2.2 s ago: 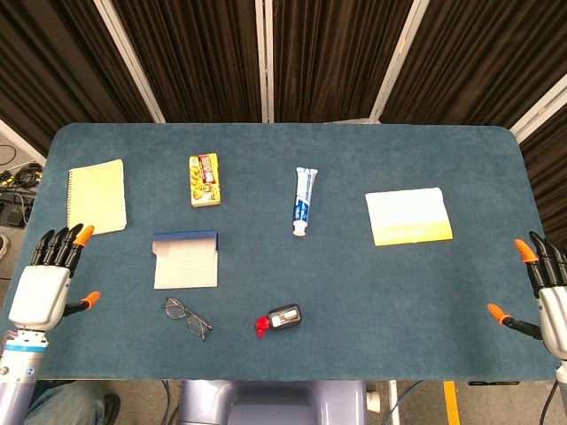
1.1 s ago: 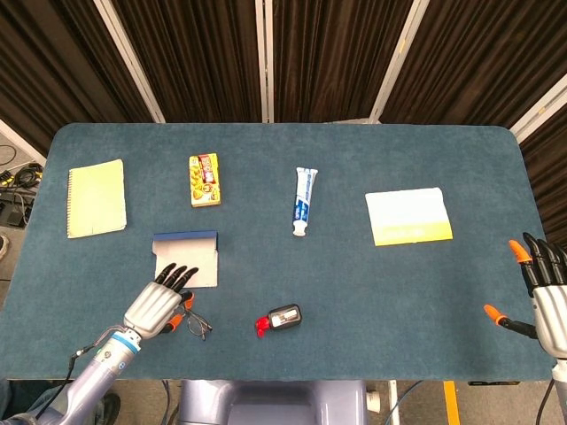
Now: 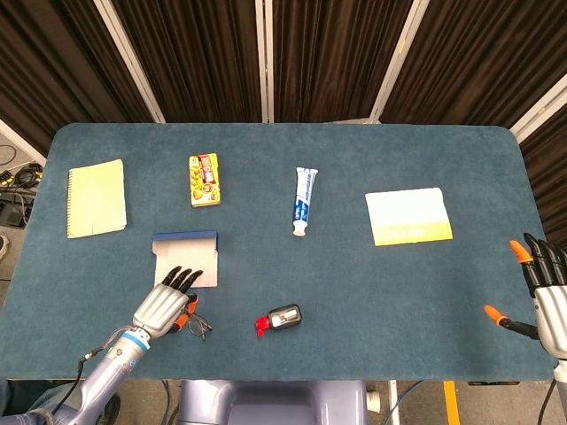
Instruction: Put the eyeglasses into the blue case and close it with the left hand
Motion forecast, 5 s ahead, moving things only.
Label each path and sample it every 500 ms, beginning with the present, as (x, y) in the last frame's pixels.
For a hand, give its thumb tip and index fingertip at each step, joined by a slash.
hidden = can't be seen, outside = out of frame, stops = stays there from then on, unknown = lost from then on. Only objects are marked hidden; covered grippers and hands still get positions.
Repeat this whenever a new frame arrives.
thin-framed eyeglasses: (187, 318) (188, 318) (188, 290) (188, 266) (188, 253) (189, 251) stops
left robot hand: (187, 315)/(190, 313) (187, 315)/(189, 313) (185, 289)/(186, 288) (184, 266)/(185, 263) (184, 252)/(186, 243) (185, 256)/(193, 223) (190, 261)/(204, 209) (190, 255)/(203, 202) (184, 251)/(197, 198) (168, 259)/(182, 205) (169, 256)/(181, 202)

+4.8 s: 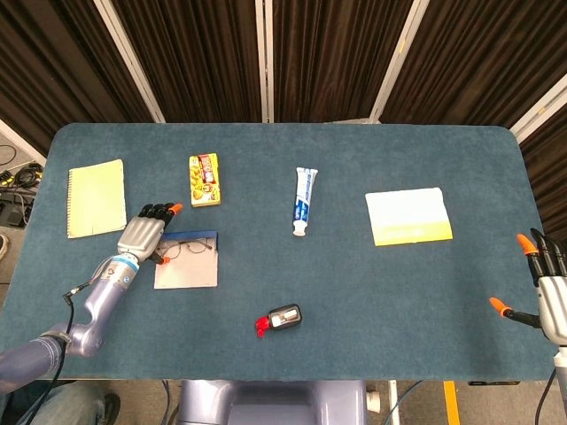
thin-framed eyeglasses: (187, 248) (185, 247) (185, 247) (185, 247) (185, 247) (185, 247) (185, 246) (185, 245) (185, 238) stops
blue glasses case: (185, 259) (185, 259) (185, 259) (185, 259) (185, 259) (185, 259) (185, 258) (185, 258) (184, 248) (184, 242) (185, 242)
left robot hand: (168, 259)/(182, 205) (169, 249)/(179, 195) (170, 271)/(186, 216) (180, 286)/(197, 244) (187, 291)/(203, 252) (188, 291)/(203, 253) (189, 289)/(202, 255) (189, 288)/(200, 260) (184, 276)/(197, 260) (182, 262)/(195, 252) (180, 259)/(189, 255)

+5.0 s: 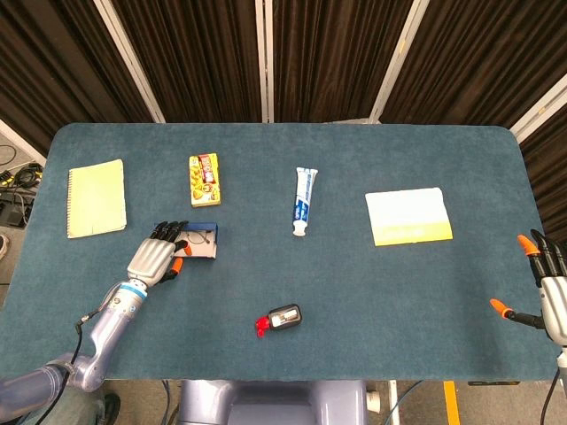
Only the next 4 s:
thin-framed eyeglasses: (185, 236) (184, 267) (171, 277) hidden hidden hidden hidden hidden hidden
blue glasses case: (185, 241) (184, 265) (172, 276) (173, 285) stops
left robot hand: (180, 259)/(190, 254) (175, 262)/(182, 265) (156, 274)/(161, 275) (169, 275)/(174, 274) (175, 282)/(188, 234) (167, 287)/(186, 236) (167, 292)/(188, 252) (170, 294)/(187, 267) (167, 297)/(183, 269)

